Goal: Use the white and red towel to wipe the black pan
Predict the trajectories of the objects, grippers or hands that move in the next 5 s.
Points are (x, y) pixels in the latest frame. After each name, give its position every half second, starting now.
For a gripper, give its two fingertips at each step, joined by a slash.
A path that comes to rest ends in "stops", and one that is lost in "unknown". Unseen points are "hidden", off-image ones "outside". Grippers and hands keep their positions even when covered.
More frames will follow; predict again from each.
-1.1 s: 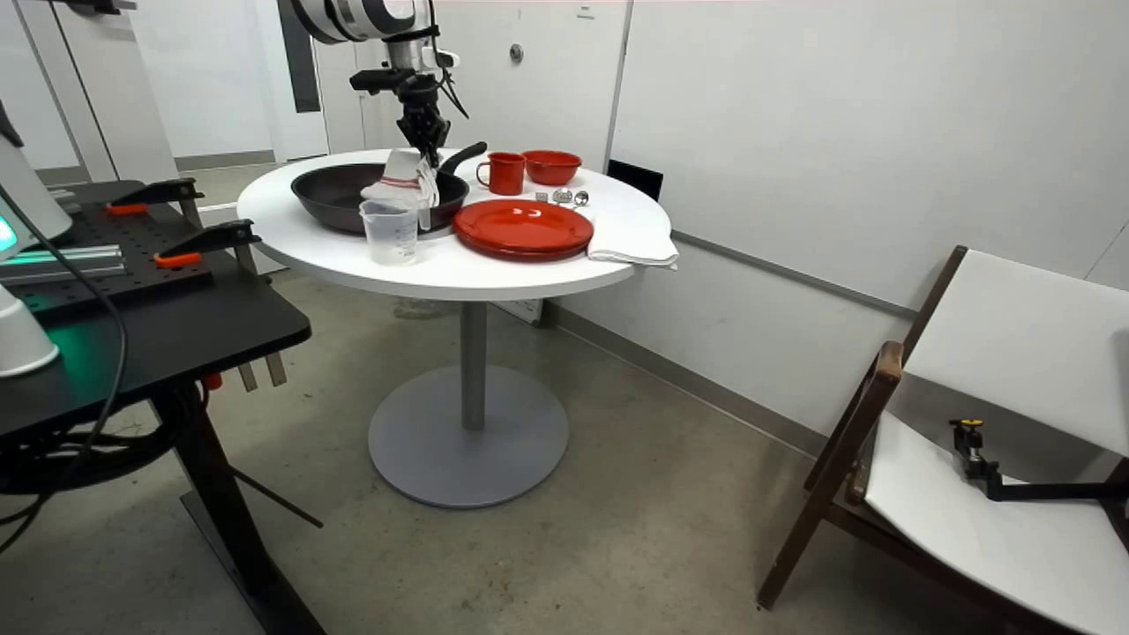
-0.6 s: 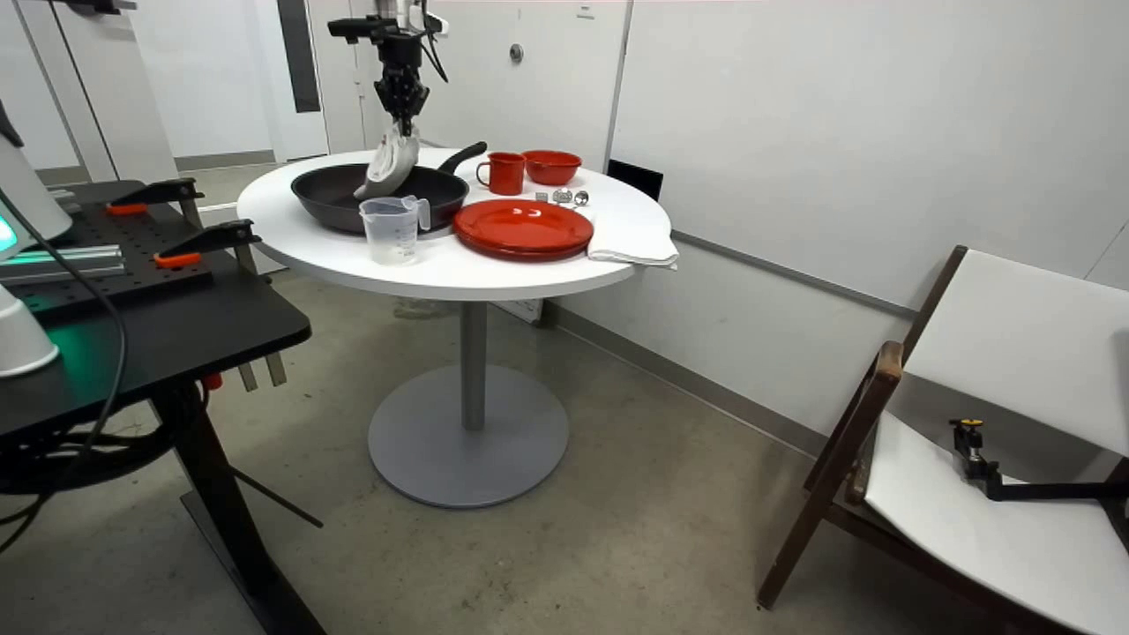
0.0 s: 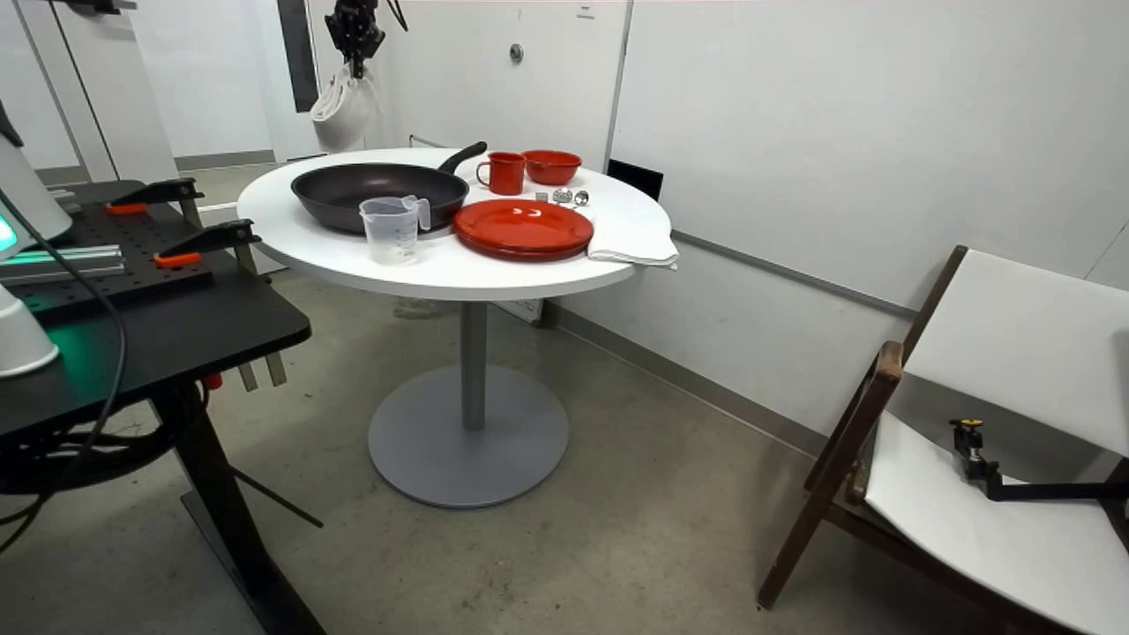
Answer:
white and red towel: (342, 113) (344, 115) (369, 139) (367, 146) (381, 159) stops
gripper: (354, 83)/(351, 82) (355, 82)/(351, 81) (377, 125)/(374, 123) (375, 133)/(372, 132) (390, 161)/(388, 160) (391, 172)/(386, 169) (398, 167)/(379, 159) (415, 132)/(389, 125) (419, 84)/(393, 77) (395, 65)/(372, 57) (366, 59)/(350, 48)

